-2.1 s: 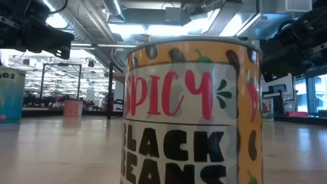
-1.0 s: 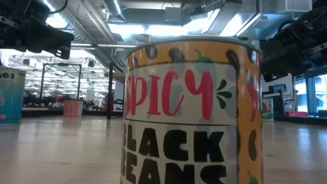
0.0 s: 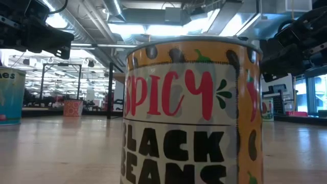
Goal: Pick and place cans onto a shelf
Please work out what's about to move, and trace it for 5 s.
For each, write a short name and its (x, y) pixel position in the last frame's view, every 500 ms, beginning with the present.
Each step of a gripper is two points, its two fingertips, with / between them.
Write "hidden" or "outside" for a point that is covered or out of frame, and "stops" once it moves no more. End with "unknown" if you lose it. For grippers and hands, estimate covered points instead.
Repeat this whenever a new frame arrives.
robot's left gripper: (72, 38)/(72, 38) (81, 26)/(81, 26) (83, 12)/(83, 12) (78, 14)/(78, 14) (83, 4)/(83, 4) (82, 3)/(82, 3) (81, 8)/(81, 5) (58, 19)/(59, 12) (23, 33)/(28, 28) (14, 51)/(19, 48) (13, 65)/(19, 64)
robot's right gripper: (257, 76)/(257, 76) (255, 69)/(255, 69) (250, 31)/(249, 31) (270, 24)/(270, 24) (270, 21)/(270, 21) stops

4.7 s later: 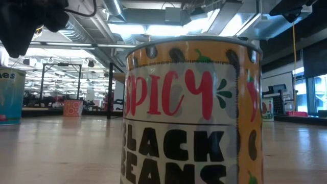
blue and yellow can: (10, 96) (10, 96) (10, 96) (8, 96) (54, 65) (98, 37) (127, 42) (134, 57) (133, 63) (133, 64) hidden
robot's left gripper: (14, 58)/(20, 56) (13, 69)/(18, 69) (8, 75)/(13, 76) outside (46, 38)/(46, 38) (101, 18)/(101, 18) (129, 24)/(129, 24) (134, 48)/(134, 48) (133, 51)/(133, 51) (135, 58)/(135, 58) (138, 47)/(138, 47)

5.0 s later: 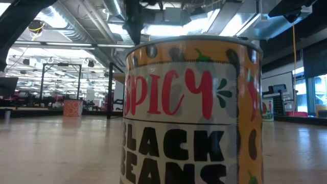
robot's left gripper: (138, 47)/(138, 47) (137, 46)/(137, 46) (138, 48)/(138, 48) (136, 53)/(136, 53) (135, 55)/(135, 55) (137, 50)/(137, 50) (137, 50)/(137, 50) (137, 51)/(138, 50) (145, 41)/(145, 41) (135, 56)/(135, 56) (129, 61)/(129, 61)

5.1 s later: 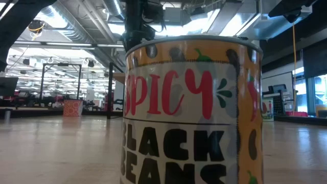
robot's left gripper: (132, 62)/(132, 62) (132, 63)/(132, 63) (129, 58)/(129, 58) (142, 22)/(142, 22) outside outside outside outside stops
robot's right gripper: (269, 22)/(268, 22) (269, 22)/(268, 22) (269, 22)/(268, 22) (271, 12)/(271, 13) (323, 5)/(322, 5) outside outside outside outside outside outside

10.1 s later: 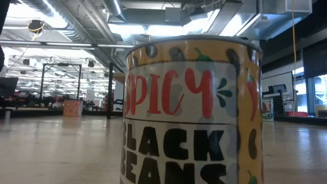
blue and yellow can: hidden hidden hidden hidden hidden hidden (309, 39) (255, 28) (213, 26) hidden hidden
robot's right gripper: outside outside outside outside outside outside (305, 26)/(305, 26) (256, 20)/(256, 20) (218, 15)/(218, 15) (194, 20)/(194, 20) (199, 39)/(199, 39)

